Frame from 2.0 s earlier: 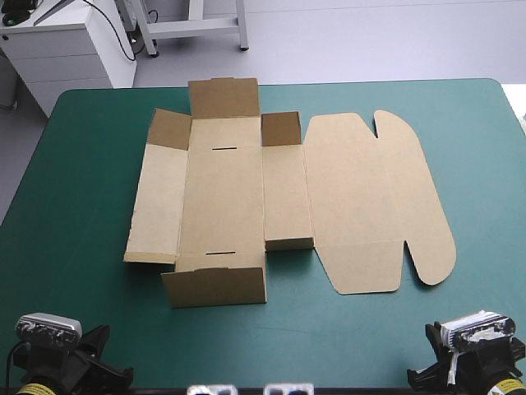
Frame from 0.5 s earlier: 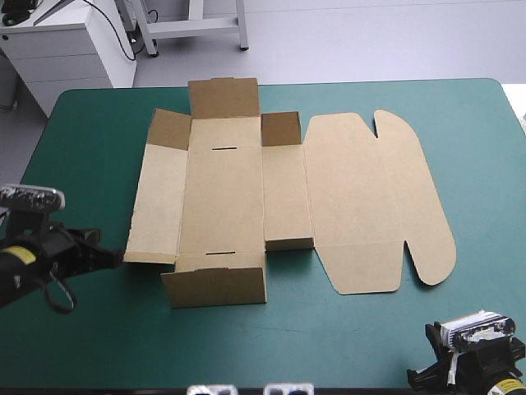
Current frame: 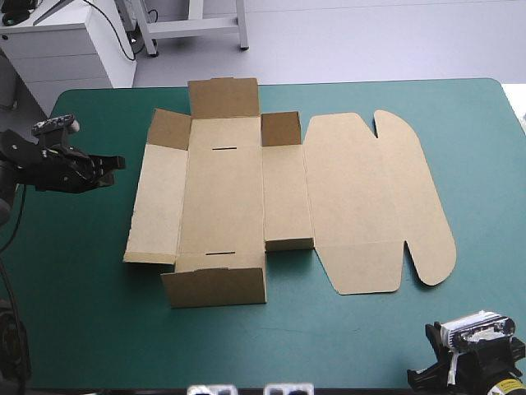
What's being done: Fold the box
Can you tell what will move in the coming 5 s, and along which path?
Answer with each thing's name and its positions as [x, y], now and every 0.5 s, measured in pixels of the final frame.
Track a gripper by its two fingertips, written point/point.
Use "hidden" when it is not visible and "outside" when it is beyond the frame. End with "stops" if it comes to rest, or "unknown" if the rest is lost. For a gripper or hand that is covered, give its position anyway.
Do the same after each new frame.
brown cardboard box: [287, 197] [287, 197] [287, 197] [287, 197] [288, 197] [292, 197] [297, 217] [318, 227] [304, 255] [309, 263] [314, 272]
left gripper: [113, 174]/[113, 182] [110, 195]/[108, 200] [127, 211]/[111, 223] [141, 214]/[131, 226] [171, 209]/[160, 222] [174, 214]/[171, 218] [174, 194]/[172, 197] [200, 158]/[198, 154] [228, 154]/[226, 150] [246, 167]/[246, 162] [265, 180]/[265, 175]
right gripper: [427, 327]/[431, 324] [427, 327]/[431, 324] [427, 327]/[431, 324] [427, 327]/[431, 324] [427, 327]/[431, 324] [427, 327]/[431, 324] [427, 327]/[431, 324] [427, 327]/[431, 324] [428, 319]/[432, 316] [435, 286]/[440, 282] [443, 253]/[447, 249]

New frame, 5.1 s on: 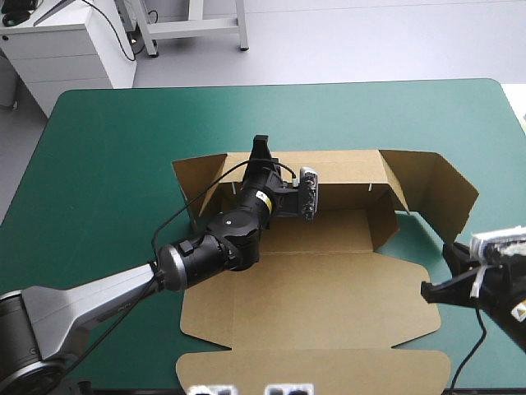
brown cardboard box: [315, 273] [315, 272] [315, 272] [309, 273] [301, 275] [295, 276] stops
right gripper: [444, 247]/[448, 243] [435, 151]/[437, 146] [397, 135]/[398, 131] [398, 161]/[399, 157] [397, 180]/[398, 175] [389, 199]/[390, 194] [370, 219]/[371, 213] [363, 217]/[364, 211] [359, 220]/[359, 214] [375, 208]/[376, 202] [391, 196]/[393, 190]

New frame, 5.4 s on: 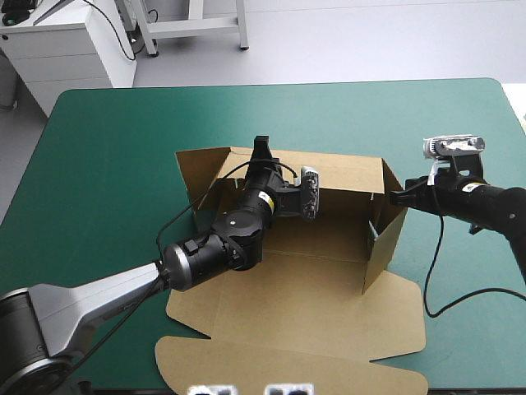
brown cardboard box: [294, 275] [293, 275] [293, 275] [293, 275] [298, 275] [308, 275] [316, 274] [326, 272] [325, 272] [318, 269] [307, 269]
left gripper: [270, 182]/[270, 177] [270, 182]/[270, 177] [270, 182]/[270, 177] [270, 182]/[270, 177] [270, 182]/[270, 177] [274, 182]/[273, 177] [279, 183]/[278, 178] [305, 203]/[301, 165] [336, 242]/[332, 203] [240, 176]/[196, 144] [148, 140]/[101, 119]
right gripper: [403, 188]/[406, 181] [381, 223]/[383, 218] [381, 237]/[381, 231] [369, 241]/[368, 235] [362, 220]/[362, 214] [367, 204]/[371, 197] [374, 196]/[386, 187] [375, 187]/[381, 183] [376, 186]/[381, 182] [372, 182]/[377, 178] [365, 184]/[370, 180]

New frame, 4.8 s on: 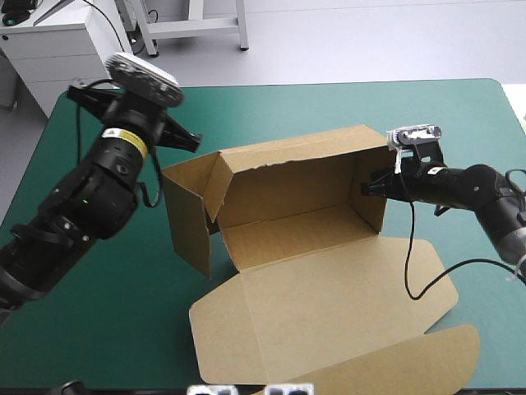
brown cardboard box: [314, 267] [298, 272] [290, 272] [284, 271] [283, 272] [284, 270] [287, 263] [301, 238] [318, 209] [294, 202] [279, 197]
left gripper: [182, 137]/[115, 109] [99, 144]/[80, 134] [88, 153]/[79, 145] [93, 161]/[85, 153] [94, 162]/[86, 154] [97, 163]/[89, 155] [99, 164]/[90, 156] [72, 153]/[68, 152] [91, 133]/[90, 137] [151, 121]/[150, 125] [158, 113]/[157, 118]
right gripper: [370, 179]/[375, 175] [358, 191]/[364, 188] [355, 167]/[364, 166] [354, 137]/[366, 136] [354, 163]/[369, 162] [343, 192]/[359, 190] [340, 192]/[351, 191] [357, 167]/[363, 165] [383, 136]/[388, 135] [363, 123]/[369, 121] [351, 116]/[357, 114]

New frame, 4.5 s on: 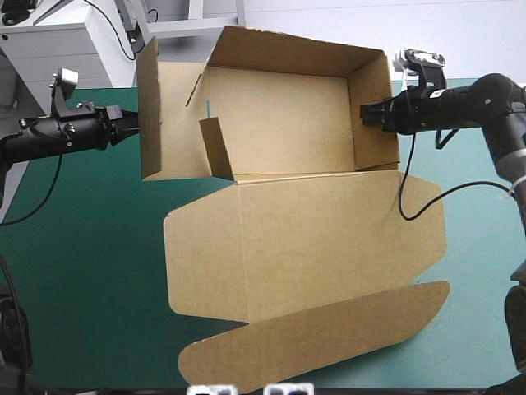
brown cardboard box: [294, 202] [279, 197] [264, 190] [258, 192] [256, 203] [255, 217] [254, 230] [261, 241] [267, 252] [267, 264] [263, 278]
left gripper: [151, 121]/[150, 125] [158, 113]/[157, 118] [156, 110]/[156, 115] [165, 119]/[165, 125] [170, 134]/[163, 139] [175, 149]/[160, 154] [180, 164]/[157, 168] [185, 168]/[163, 171] [190, 172]/[168, 174] [193, 183]/[175, 184] [196, 199]/[184, 199]
right gripper: [363, 123]/[369, 121] [351, 115]/[357, 114] [330, 104]/[336, 102] [324, 104]/[330, 103] [313, 113]/[319, 112] [302, 124]/[308, 122] [293, 134]/[298, 133] [304, 147]/[311, 145] [316, 159]/[323, 158] [321, 177]/[328, 175] [322, 197]/[329, 195]

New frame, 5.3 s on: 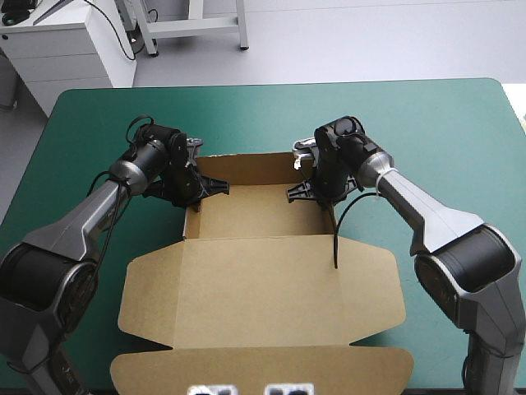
brown cardboard box: [261, 285] [263, 286] [264, 286] [264, 286] [264, 286] [264, 286] [270, 285] [308, 271] [395, 229] [454, 227] [452, 230]
left gripper: [198, 208]/[188, 207] [214, 211]/[178, 207] [225, 196]/[174, 192] [216, 152]/[176, 152] [157, 173]/[139, 171] [104, 258]/[98, 252] [119, 321]/[115, 318] [120, 328]/[116, 325] [121, 328]/[117, 325] [130, 332]/[126, 329] [138, 334]/[134, 331]
right gripper: [323, 207]/[330, 206] [316, 209]/[333, 205] [311, 200]/[337, 194] [319, 180]/[342, 173] [319, 172]/[343, 166] [311, 184]/[338, 180] [312, 196]/[332, 194] [360, 187]/[366, 186] [478, 160]/[484, 161] outside outside

